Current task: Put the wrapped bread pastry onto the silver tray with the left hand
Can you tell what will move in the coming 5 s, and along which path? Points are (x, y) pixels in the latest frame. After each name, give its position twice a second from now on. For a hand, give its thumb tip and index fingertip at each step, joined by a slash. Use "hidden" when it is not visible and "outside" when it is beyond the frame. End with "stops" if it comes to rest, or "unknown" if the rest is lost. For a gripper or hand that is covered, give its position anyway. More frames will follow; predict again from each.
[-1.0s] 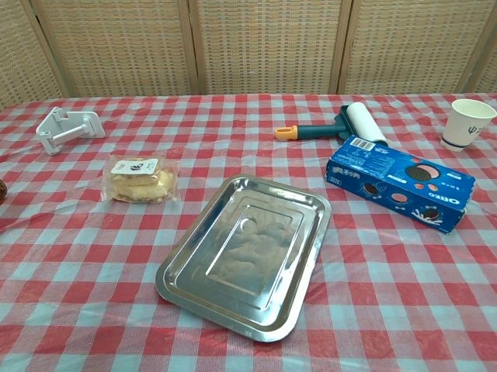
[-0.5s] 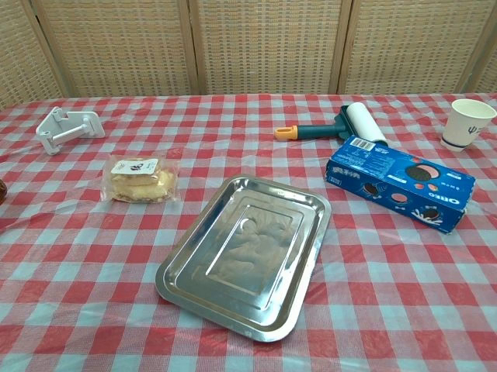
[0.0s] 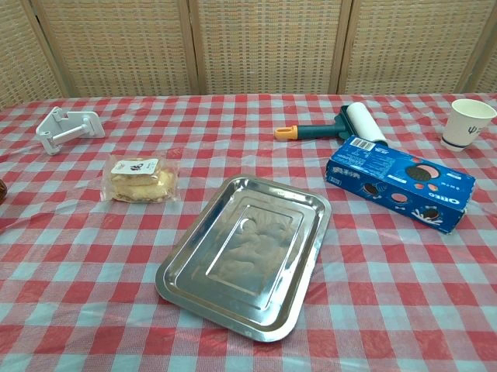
wrapped bread pastry: (141, 179) (141, 179) (141, 179) (142, 179) (143, 178) (145, 176) (166, 147) (227, 150) (256, 205) (265, 239) (263, 239)
left robot hand: outside outside outside (75, 172)/(104, 110) (118, 189)/(143, 136) (143, 190)/(160, 154) (169, 163)/(184, 128) (228, 170)/(250, 129) (256, 225)/(284, 180) (251, 244)/(288, 190) (200, 178)/(236, 108)

